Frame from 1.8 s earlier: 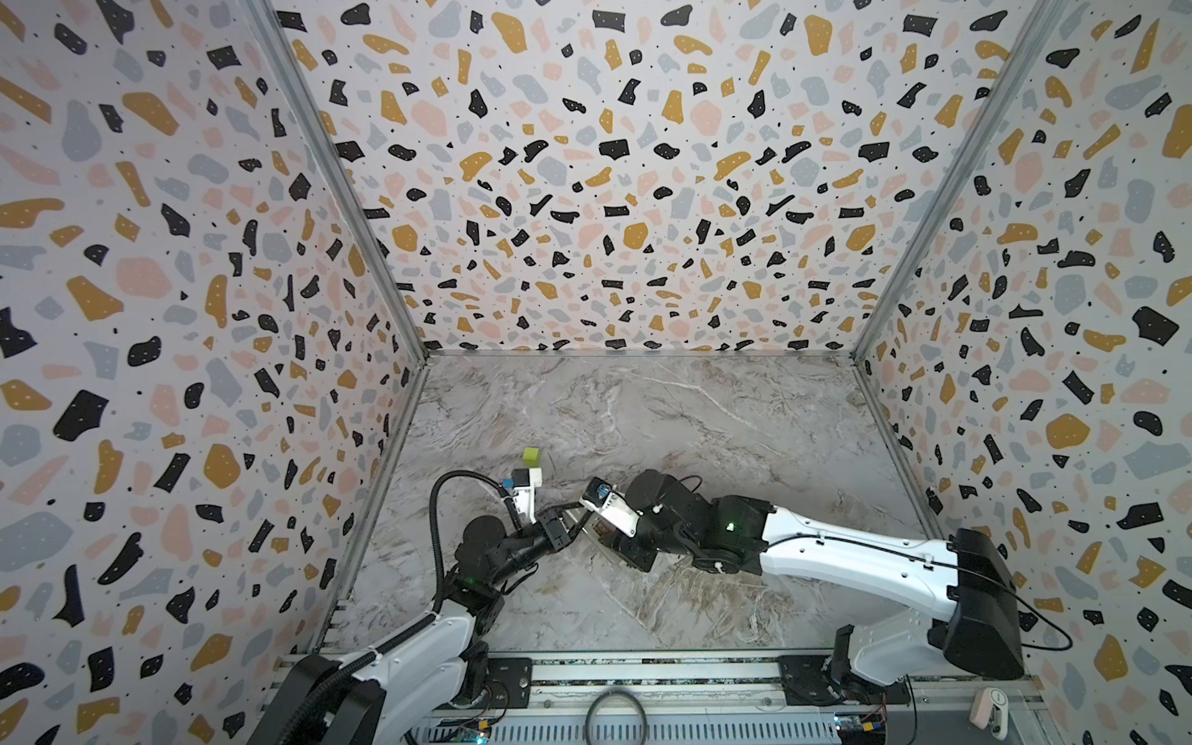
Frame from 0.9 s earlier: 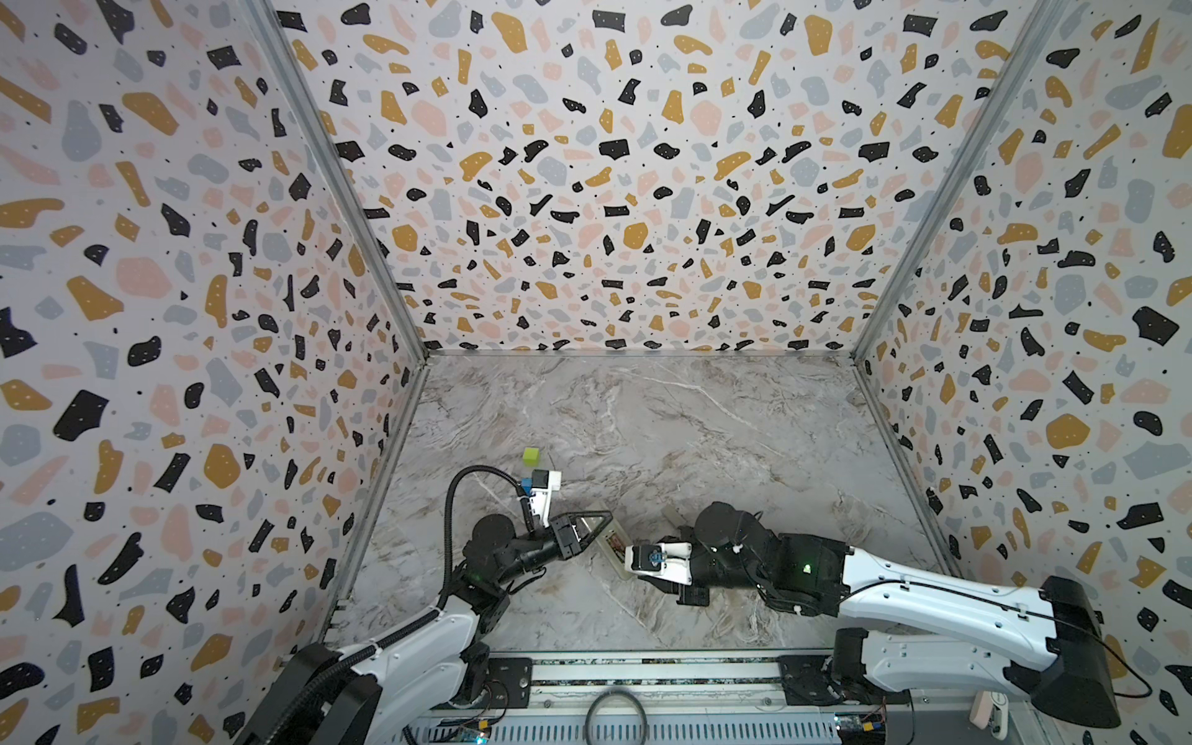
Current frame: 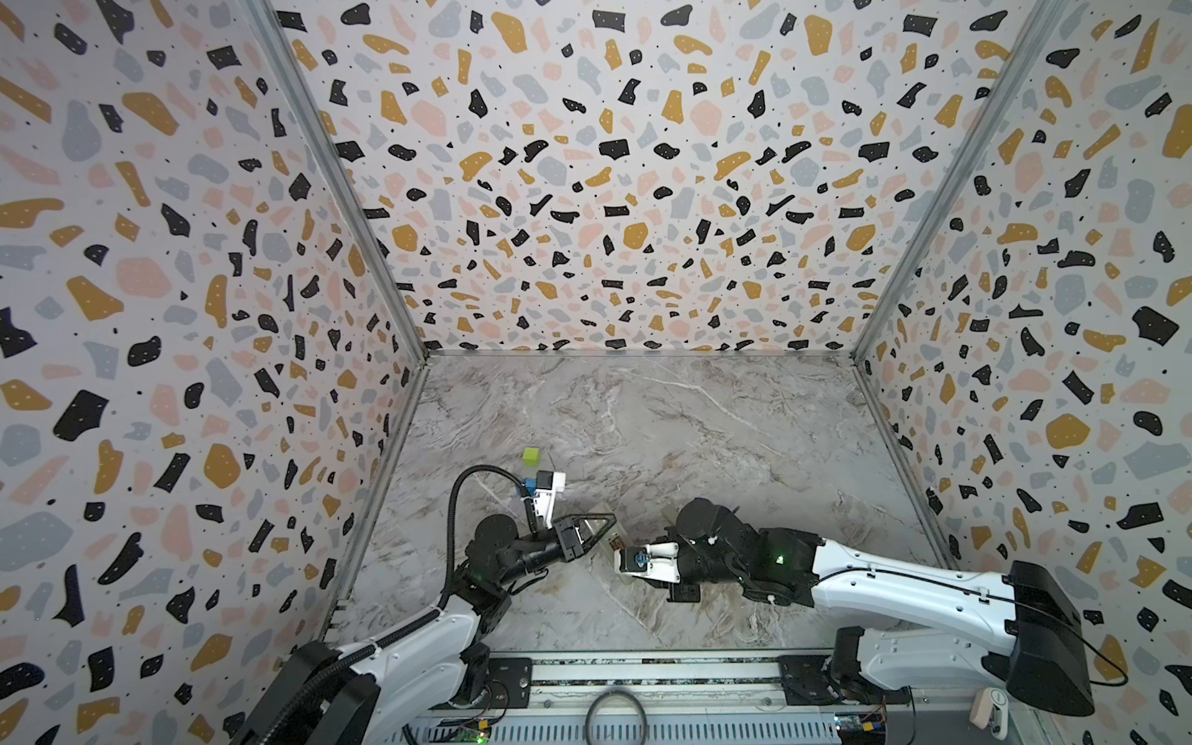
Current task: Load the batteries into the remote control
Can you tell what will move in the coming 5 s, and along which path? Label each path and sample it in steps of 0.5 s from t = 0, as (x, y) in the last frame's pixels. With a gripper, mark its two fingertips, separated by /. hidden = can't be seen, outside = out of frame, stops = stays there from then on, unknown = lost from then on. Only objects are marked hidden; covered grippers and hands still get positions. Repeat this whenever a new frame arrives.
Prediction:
beige remote control: (622, 551) (622, 551) (622, 553) (622, 556) (624, 560) (618, 547) (604, 539) (591, 535) (585, 537) stops
small black battery: hidden hidden hidden hidden hidden (618, 546) (607, 540) (595, 537) (588, 539) stops
robot's left gripper: (612, 520)/(614, 519) (612, 521)/(615, 520) (612, 522)/(614, 521) (613, 524)/(615, 523) (616, 528)/(619, 528) (611, 516)/(615, 516) (585, 505)/(589, 504) (580, 506)/(584, 504) (575, 511)/(580, 509) (563, 506)/(568, 505) (558, 504)/(563, 502)
robot's right gripper: (635, 575)/(634, 561) (632, 572)/(632, 563) (628, 568)/(628, 563) (625, 568)/(625, 564) (620, 563)/(620, 561) (623, 566)/(625, 538) (643, 548)/(659, 515) (646, 557)/(659, 522) (643, 562)/(642, 525) (635, 559)/(628, 530) (636, 562)/(630, 542)

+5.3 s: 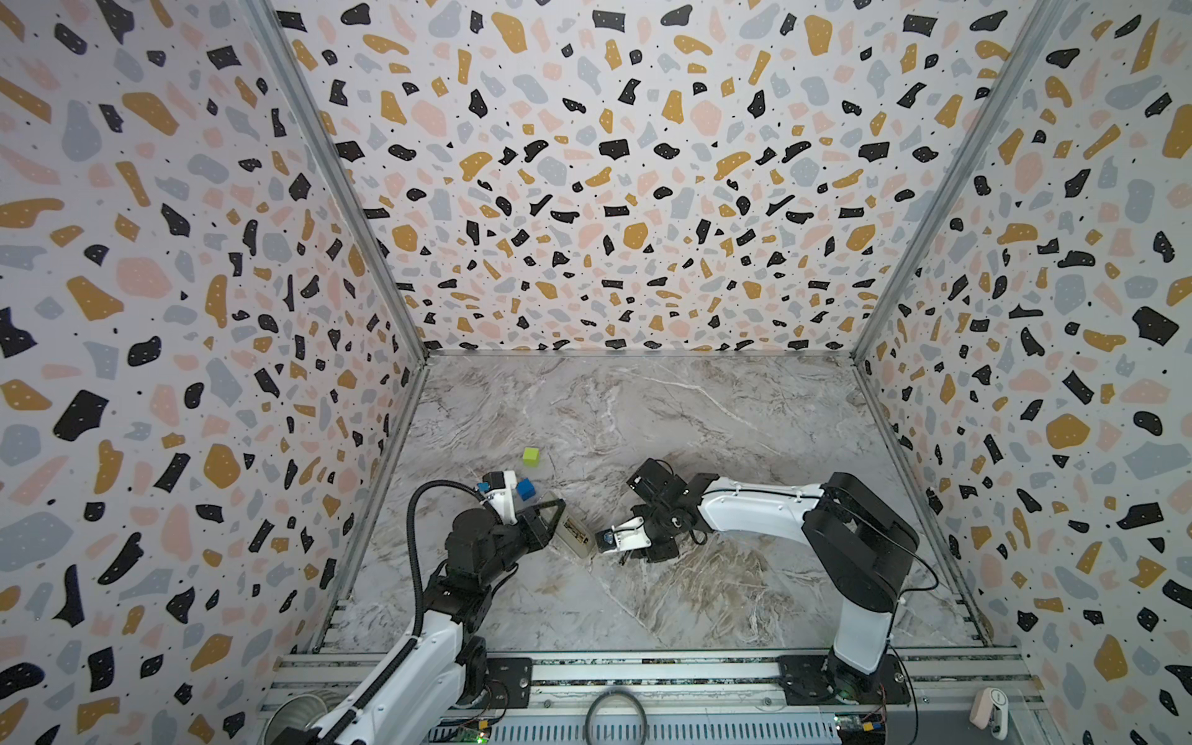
robot's right gripper: (633, 558)/(628, 544) (631, 559)/(627, 547) (634, 565)/(627, 538) (612, 531)/(635, 497) (617, 553)/(647, 543) (620, 555)/(643, 549) (618, 556)/(637, 550) (624, 558)/(636, 552) (639, 562)/(642, 559) (640, 569)/(644, 564) (644, 573)/(650, 566)

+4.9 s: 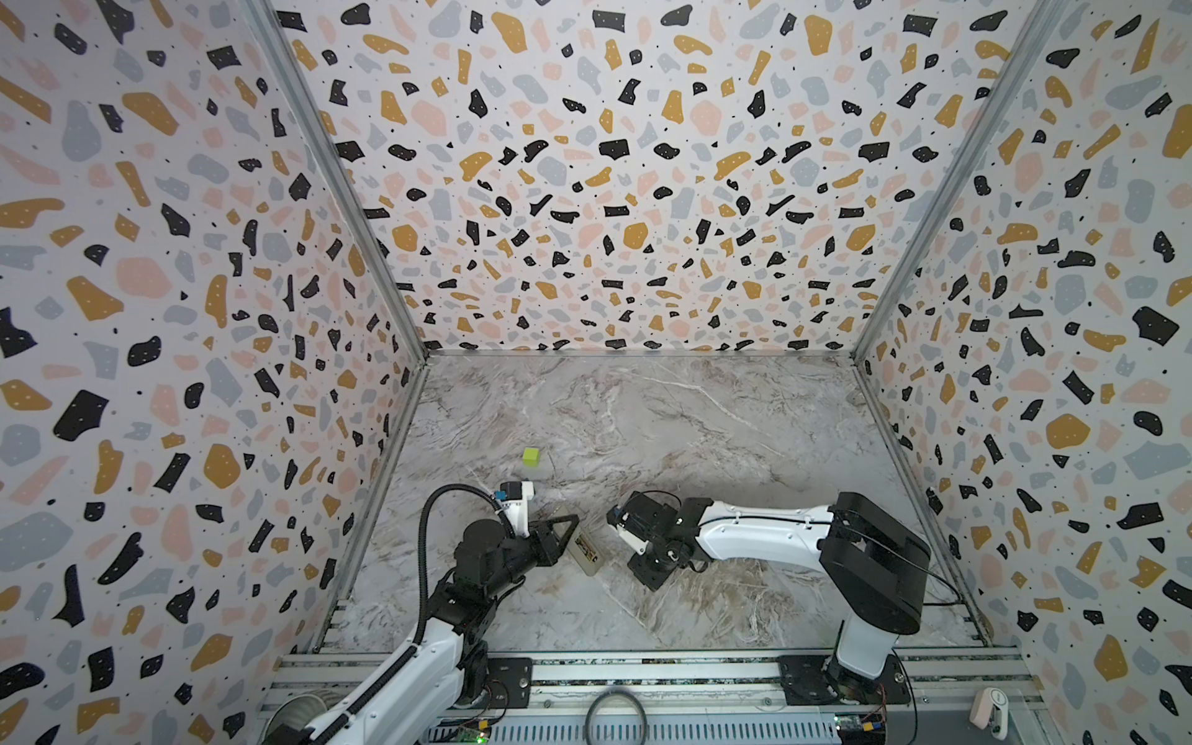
beige remote control: (585, 551) (585, 551) (587, 551) (599, 548) (607, 541) stops
small black battery: (589, 553) (589, 553) (590, 553) (601, 550) (609, 543) stops
robot's left gripper: (571, 518)/(576, 518) (572, 520)/(577, 519) (575, 520)/(580, 519) (587, 514)/(592, 514) (596, 509)/(600, 509) stops
robot's right gripper: (641, 574)/(648, 565) (646, 573)/(651, 568) (647, 574)/(650, 571) (626, 529)/(629, 525) (608, 519)/(611, 515) (603, 522)/(606, 518) (603, 522)/(605, 518) (603, 522)/(606, 518) (602, 524)/(606, 516) stops

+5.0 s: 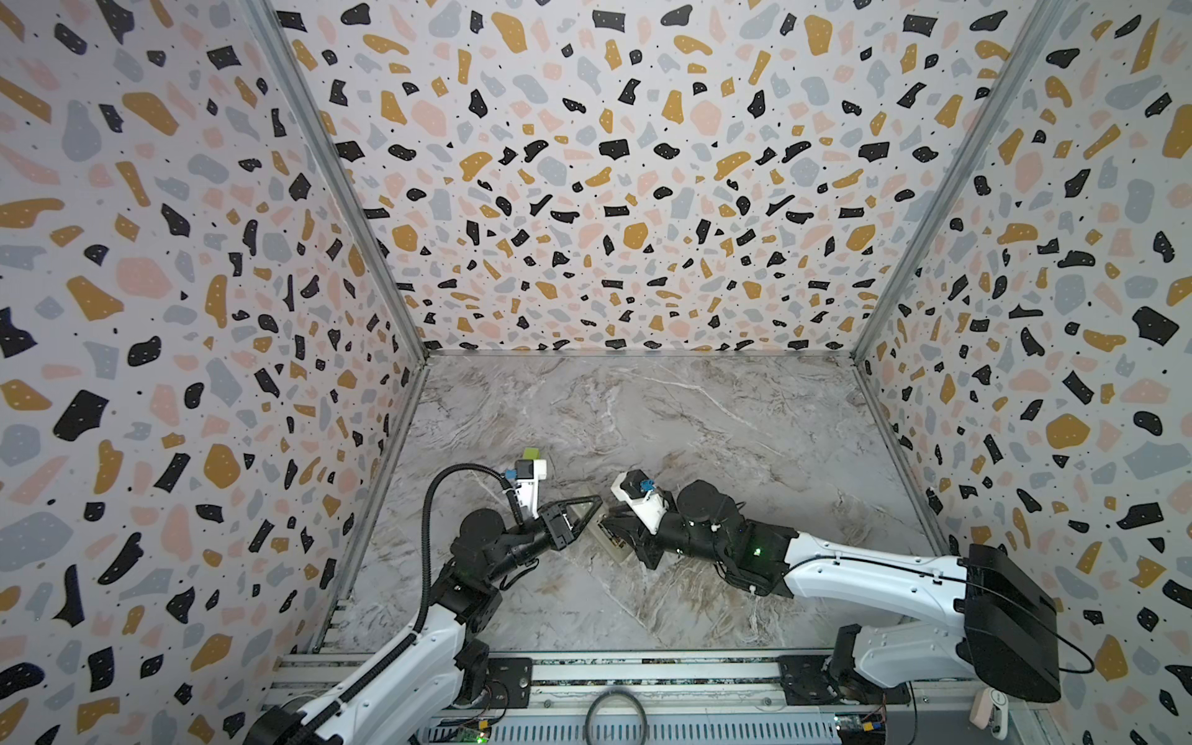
beige remote control: (607, 533) (608, 536) (610, 545) (613, 553) (613, 554) (613, 555) (613, 557) stops
robot's left gripper: (597, 501)/(600, 500) (598, 502)/(601, 502) (601, 513)/(605, 513) (606, 520)/(610, 520) (606, 521)/(610, 521) (606, 521)/(611, 522) (606, 523)/(610, 523) (605, 524)/(609, 524) (603, 528)/(608, 527) stops
robot's right gripper: (606, 520)/(611, 510) (606, 529)/(619, 502) (613, 560)/(615, 526) (615, 543)/(614, 528) (616, 546)/(615, 535) (613, 549)/(611, 538) (612, 551)/(611, 542) (612, 551)/(610, 545) (610, 556)/(609, 549) stops

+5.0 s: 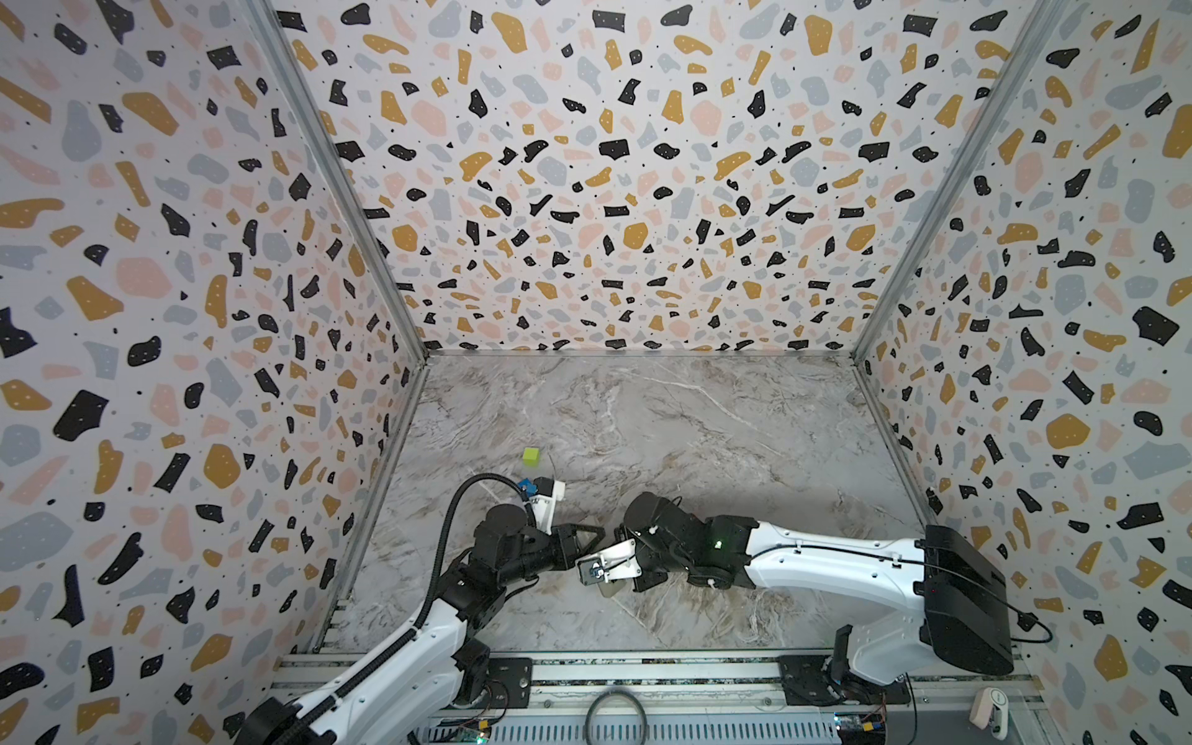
beige remote control: (607, 564) (607, 564) (607, 564) (609, 557) (606, 542) stops
robot's left gripper: (599, 532)/(604, 531) (599, 532)/(604, 532) (600, 531)/(605, 530) (601, 523)/(605, 523) (595, 509)/(600, 509) stops
robot's right gripper: (607, 559)/(606, 554) (607, 561)/(606, 555) (607, 565)/(606, 558) (616, 567)/(614, 550) (661, 509)/(677, 478) (674, 524)/(695, 498) (671, 527)/(689, 505) (672, 530)/(685, 513) stops

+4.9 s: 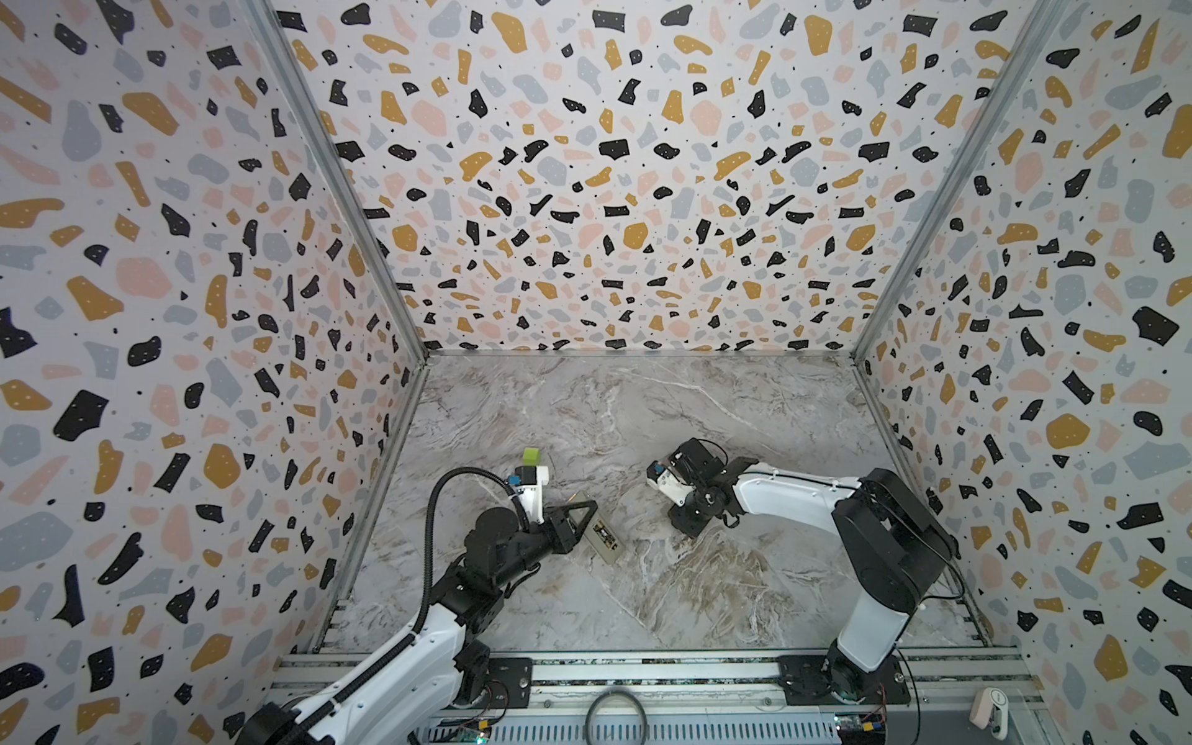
beige battery cover: (682, 546) (680, 543) (673, 539) (646, 531) (617, 529) (610, 527) stops
robot's right gripper: (674, 526)/(683, 514) (676, 524)/(682, 516) (668, 524)/(674, 515) (645, 527)/(650, 515) (611, 524)/(616, 512) (609, 526)/(614, 514) (610, 528)/(615, 516) (609, 531)/(614, 519) stops

